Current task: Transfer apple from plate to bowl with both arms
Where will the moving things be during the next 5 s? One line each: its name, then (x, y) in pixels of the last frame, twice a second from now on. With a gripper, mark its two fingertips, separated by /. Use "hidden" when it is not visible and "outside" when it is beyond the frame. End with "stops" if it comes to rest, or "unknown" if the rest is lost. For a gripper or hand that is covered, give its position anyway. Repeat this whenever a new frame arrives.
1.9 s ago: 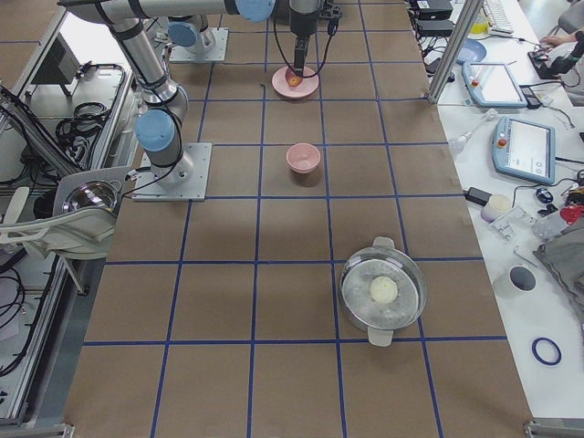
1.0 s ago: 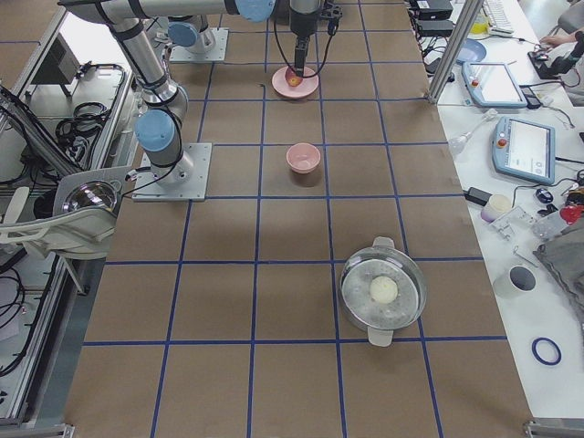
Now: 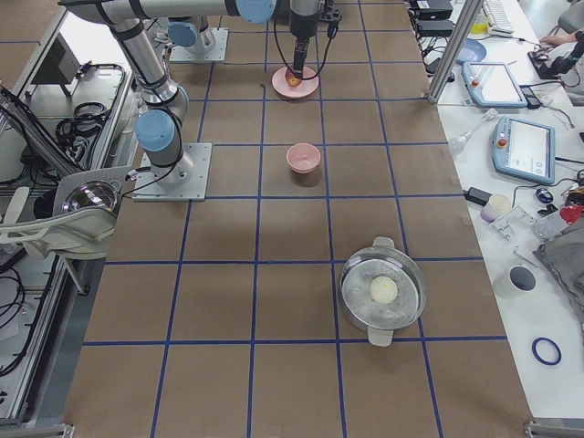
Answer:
red apple: (294, 78) (294, 78) (294, 78) (294, 78) (294, 78) (294, 78) (294, 78) (294, 78) (295, 75) (301, 65) (307, 54)
robot's left gripper: outside outside outside outside outside outside (300, 28)/(303, 41) (295, 56)/(297, 69) (294, 69)/(296, 82) (296, 71)/(297, 81) (306, 55)/(308, 65)
robot's right gripper: (303, 59)/(299, 77) (302, 59)/(298, 77) (302, 60)/(298, 78) (302, 60)/(298, 78) (302, 60)/(298, 78) (305, 65)/(301, 84) (308, 90)/(309, 111) (311, 133)/(314, 156) (309, 157)/(311, 179) (307, 167)/(308, 182) (308, 171)/(308, 173)

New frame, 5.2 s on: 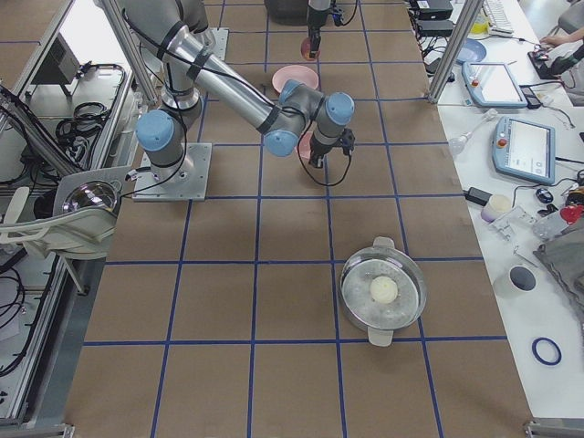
red apple: (309, 49) (309, 49) (309, 49) (309, 51) (307, 74) (305, 98) (304, 110) stops
pink bowl: (310, 147) (308, 136) (305, 125) (303, 115) stops
robot's left gripper: (309, 48)/(311, 57) (311, 43)/(313, 53) (311, 43)/(313, 53) (310, 48)/(314, 57) (307, 62)/(314, 71) (299, 90)/(306, 98) (295, 104)/(302, 113) (296, 104)/(304, 115) (305, 84)/(312, 95) (301, 43)/(305, 54) outside/(294, 10)
robot's right gripper: (311, 164)/(311, 165) (315, 130)/(315, 131) (308, 123)/(308, 124) (303, 124)/(304, 128) (317, 115)/(319, 133) (324, 124)/(325, 144) (323, 123)/(323, 143) (323, 122)/(324, 142) (329, 113)/(330, 132) (323, 80)/(323, 99) (318, 62)/(317, 80)

